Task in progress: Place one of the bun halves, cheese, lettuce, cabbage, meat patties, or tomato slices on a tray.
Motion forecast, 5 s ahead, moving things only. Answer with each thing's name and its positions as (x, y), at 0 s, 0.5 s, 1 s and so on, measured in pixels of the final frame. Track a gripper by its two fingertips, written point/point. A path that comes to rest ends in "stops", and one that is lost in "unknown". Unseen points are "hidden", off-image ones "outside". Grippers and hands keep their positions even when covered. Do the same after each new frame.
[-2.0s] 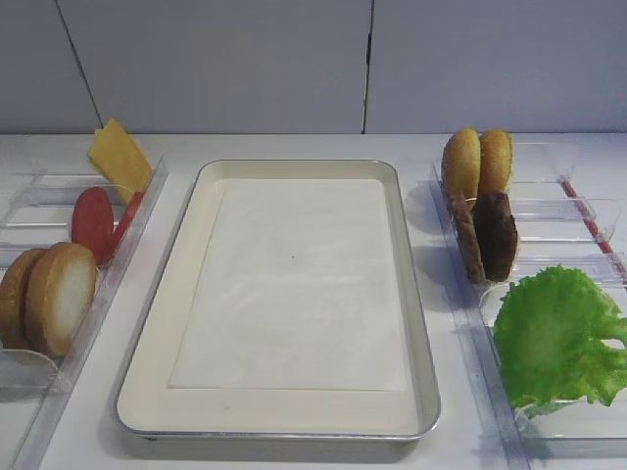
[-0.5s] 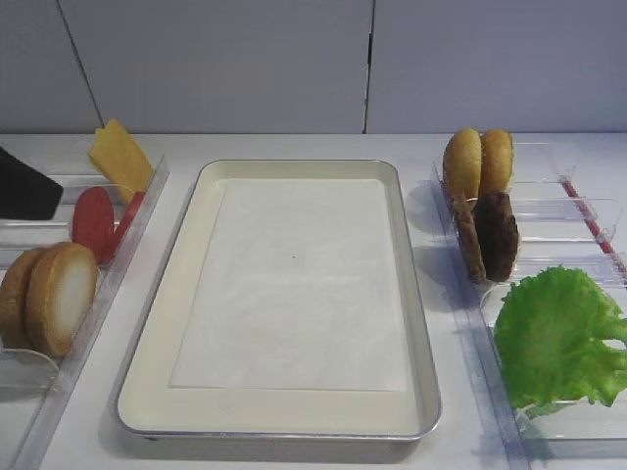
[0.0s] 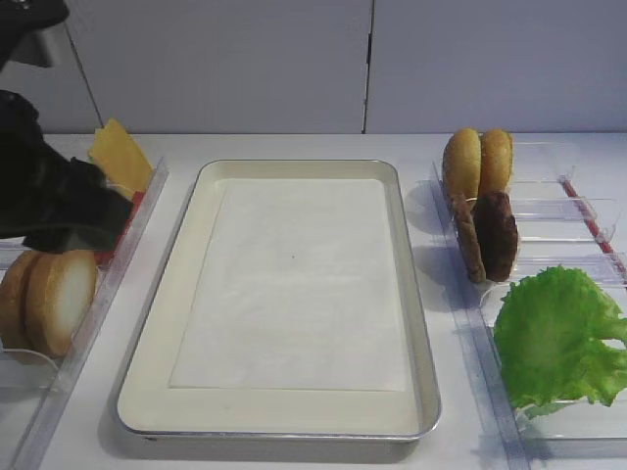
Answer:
toasted bun half: (61, 299) (61, 299) (61, 299) (61, 299) (61, 299) (65, 299) (65, 300) (67, 297) (66, 293) (67, 272) (82, 274)
robot's left gripper: (55, 224)/(106, 237) (55, 230)/(108, 239) (37, 239)/(93, 246) (40, 250)/(94, 258) (47, 260)/(99, 268) (55, 262)/(91, 267) (52, 264)/(81, 269) (54, 276)/(75, 280) (53, 271)/(72, 274) (43, 255)/(64, 258) (54, 254)/(75, 256)

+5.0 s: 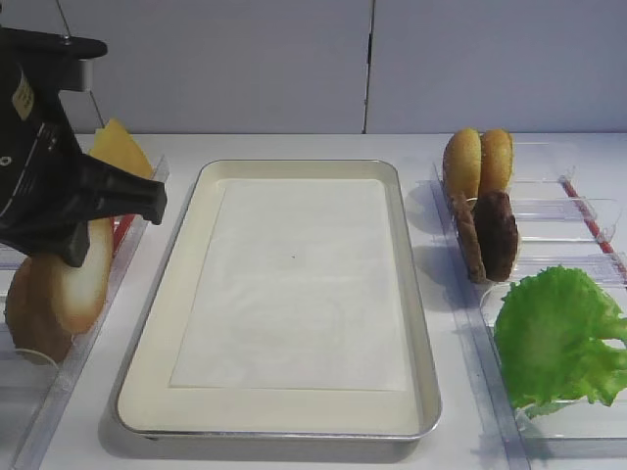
toasted bun half: (82, 274) (199, 267) (281, 254) (304, 274) (301, 293) (296, 297) (291, 301) (289, 305) (286, 310) (280, 320) (279, 321)
robot's left gripper: (54, 254)/(75, 256) (194, 223)/(212, 220) (270, 245)/(282, 238) (285, 267)/(295, 260) (290, 295)/(300, 289) (291, 299)/(300, 292) (276, 294)/(286, 287) (270, 304)/(299, 281) (259, 303)/(293, 283) (223, 297)/(262, 290) (221, 267)/(263, 275)

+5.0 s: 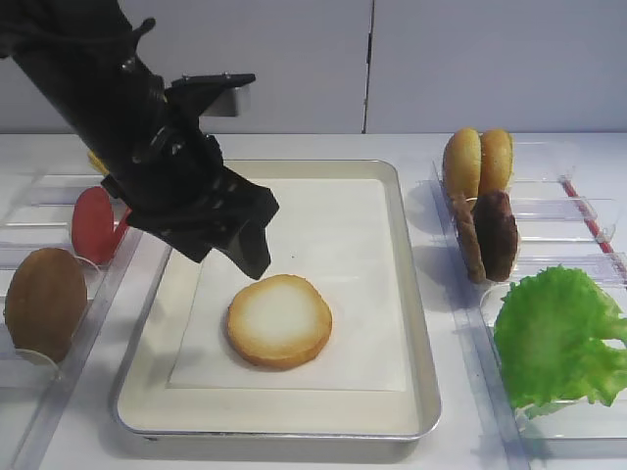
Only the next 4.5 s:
robot's left gripper: (216, 261)/(259, 270) (98, 155)/(149, 176) outside outside stops

